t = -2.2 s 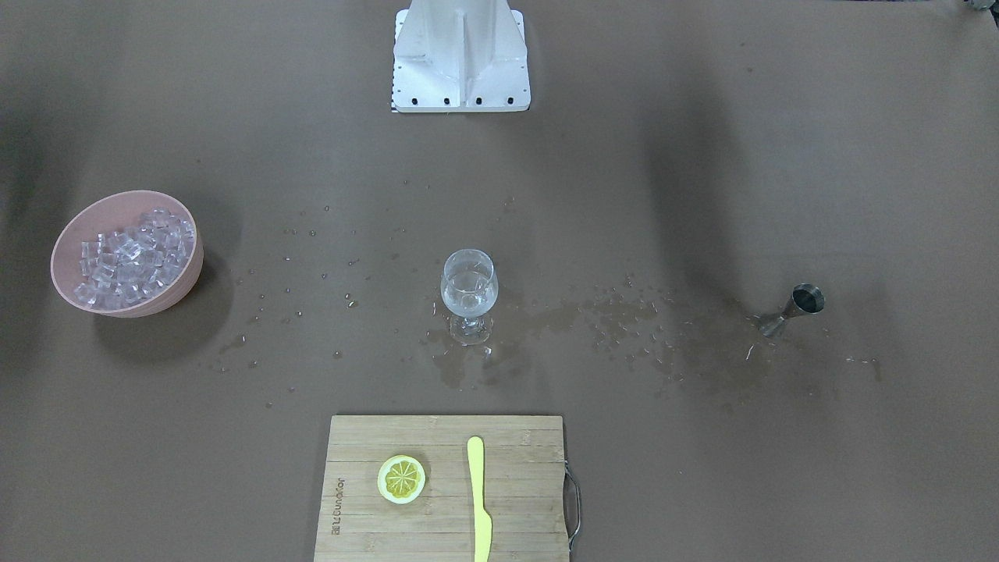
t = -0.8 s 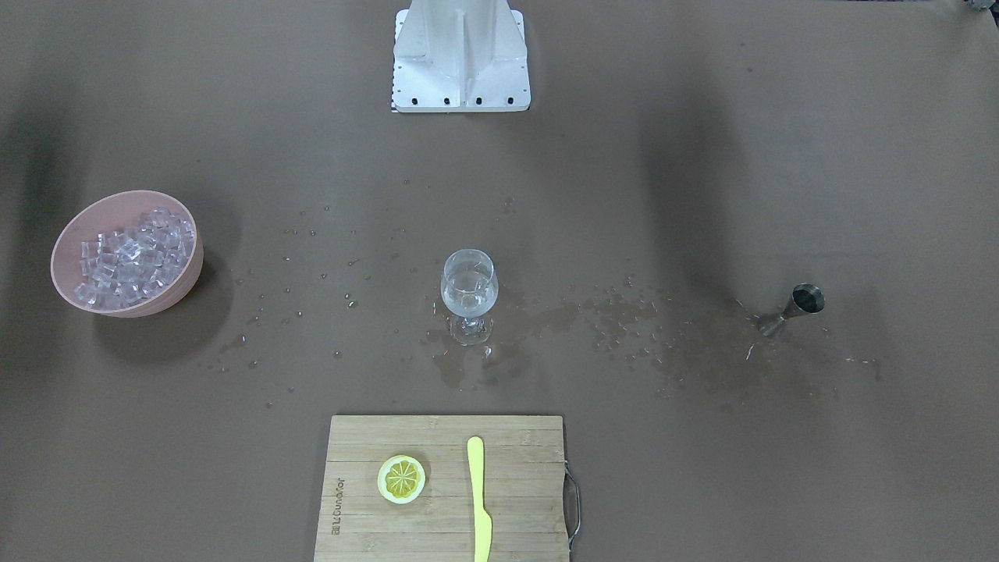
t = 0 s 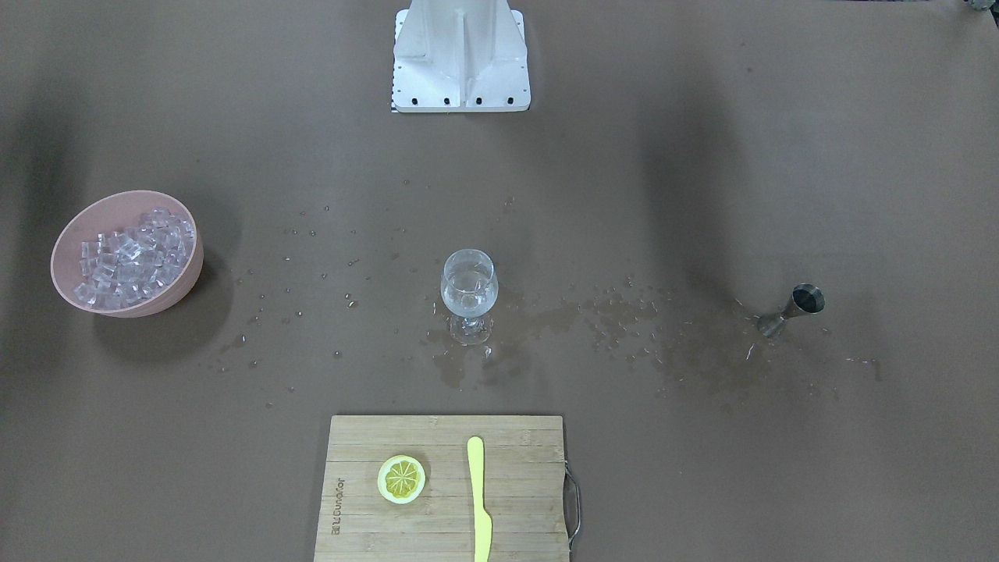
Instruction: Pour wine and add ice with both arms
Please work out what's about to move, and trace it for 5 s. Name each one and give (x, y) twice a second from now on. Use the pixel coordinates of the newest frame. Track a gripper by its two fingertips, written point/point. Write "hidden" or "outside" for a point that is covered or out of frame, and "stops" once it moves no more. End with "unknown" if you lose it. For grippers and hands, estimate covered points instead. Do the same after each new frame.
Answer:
robot's left gripper: outside outside outside outside outside (994, 224)/(933, 225) (969, 235)/(906, 252) (904, 257)/(849, 284) (875, 285)/(826, 315) (857, 295)/(811, 325) (843, 296)/(798, 325)

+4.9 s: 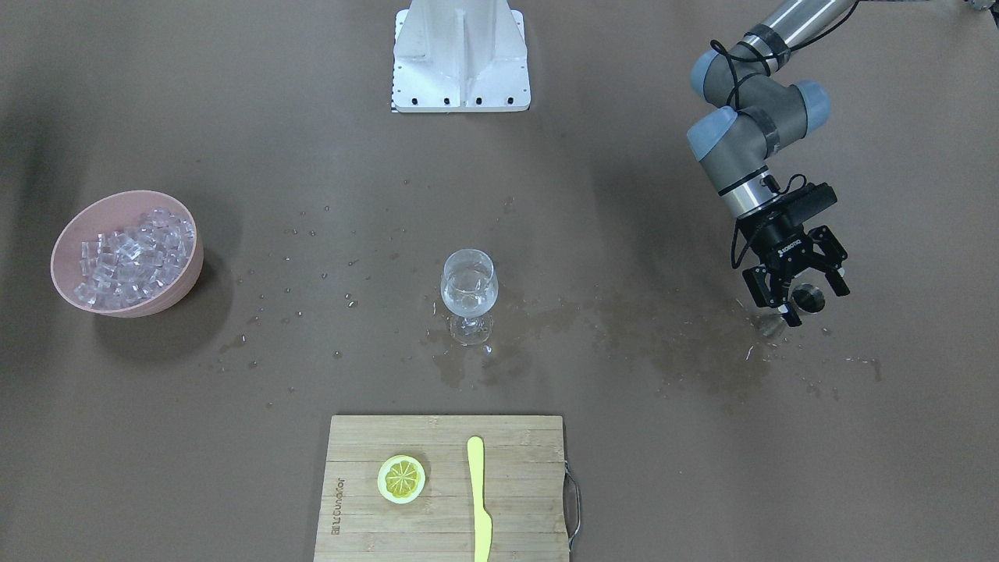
steel jigger: (790, 311) (790, 311) (790, 311) (791, 310) (793, 309) (794, 313) (795, 318) (793, 310) (786, 287) (780, 264) (720, 230)
robot's left gripper: (844, 296)/(799, 324) (830, 302)/(787, 330) (822, 310)/(783, 334) (818, 320)/(793, 336) (817, 323)/(796, 336) (813, 326)/(798, 336) (806, 329)/(796, 335) (799, 328)/(790, 334) (795, 314)/(784, 318) (796, 298)/(783, 300) (719, 269)/(704, 268)

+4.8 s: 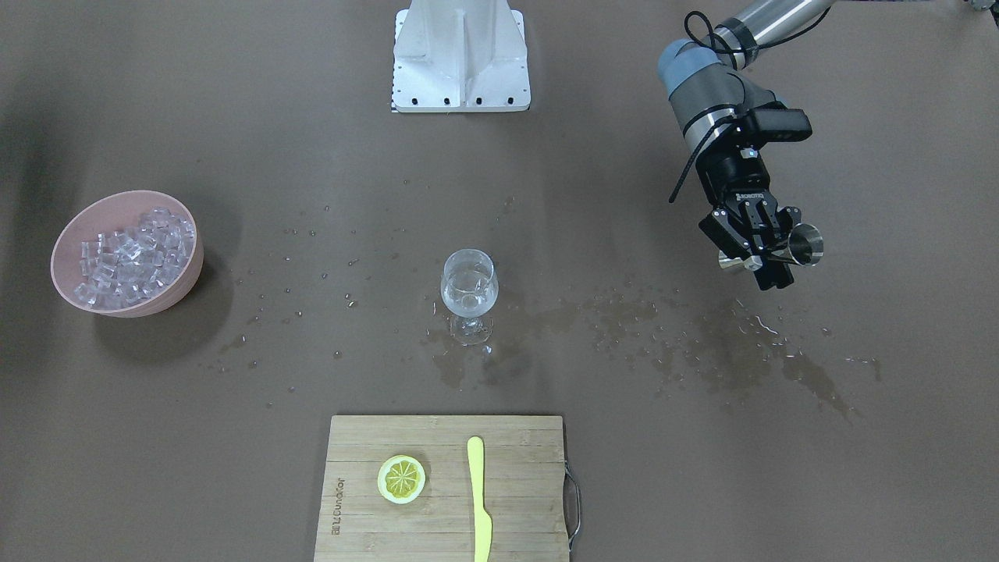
steel jigger: (776, 251) (651, 204) (588, 189) (531, 176) (519, 194) (508, 211) (502, 219) (498, 224) (494, 230) stops
robot's left gripper: (781, 286)/(767, 287) (644, 244)/(629, 240) (551, 206)/(537, 198) (523, 208)/(512, 199) (522, 231)/(510, 222) (506, 239)/(494, 230) (495, 243)/(483, 235) (496, 248)/(485, 240) stops

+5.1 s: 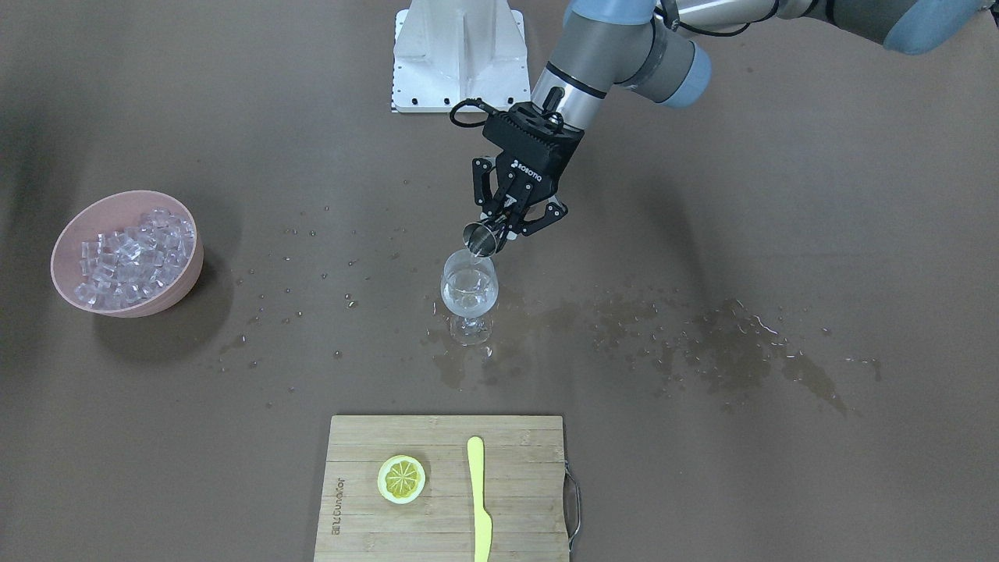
steel jigger: (489, 231) (489, 232) (490, 233) (491, 233) (491, 234) (492, 234) (492, 233) (501, 232) (551, 228) (625, 231) (716, 239)
robot's left gripper: (499, 251)/(488, 244) (501, 250)/(489, 243) (500, 250)/(488, 242) (501, 250)/(489, 243) (506, 251)/(494, 244) (508, 251)/(496, 244) (507, 251)/(496, 244) (510, 247)/(497, 241) (536, 246)/(522, 238) (612, 255)/(595, 248) (695, 267)/(679, 265)

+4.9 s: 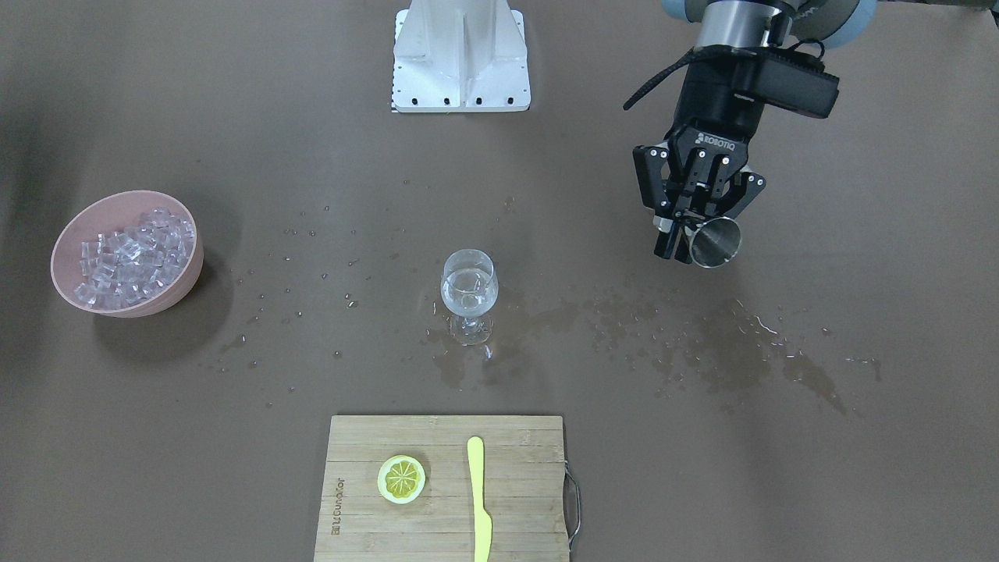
steel jigger: (702, 239) (783, 239) (859, 241) (887, 264) (898, 282) (888, 293) (878, 304) (870, 313) (863, 321) (855, 329) (855, 329)
robot's left gripper: (677, 263)/(660, 259) (779, 276)/(766, 278) (868, 277)/(857, 284) (913, 296)/(904, 305) (911, 311)/(903, 320) (900, 315)/(892, 324) (893, 323)/(885, 331) (896, 322)/(881, 339) (897, 320)/(875, 343) (893, 315)/(859, 347) (894, 311)/(848, 338)

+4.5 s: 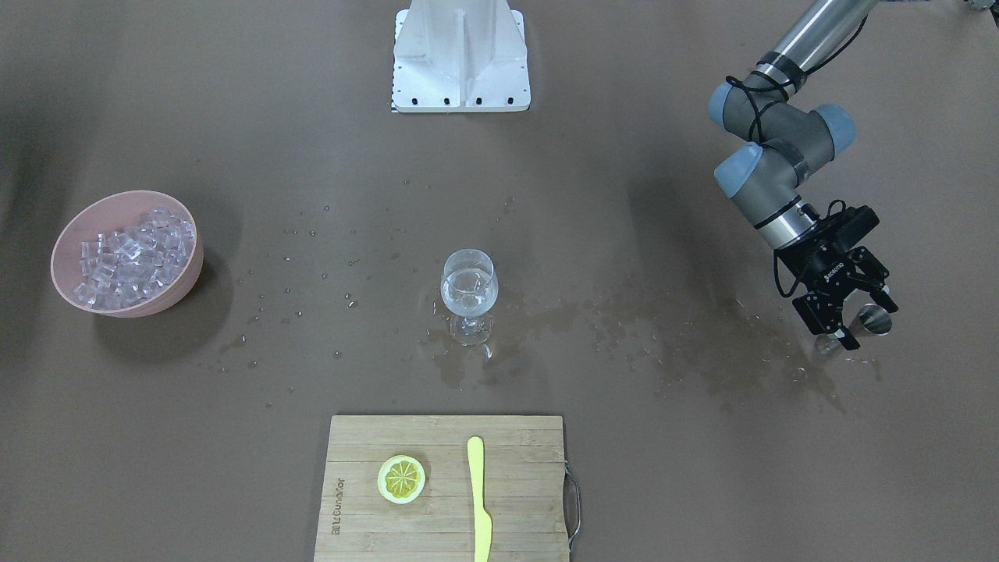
robot's left gripper: (893, 315)/(859, 347) (894, 311)/(848, 338) (914, 284)/(859, 303) (943, 254)/(878, 263) outside/(987, 216) outside outside outside outside stops

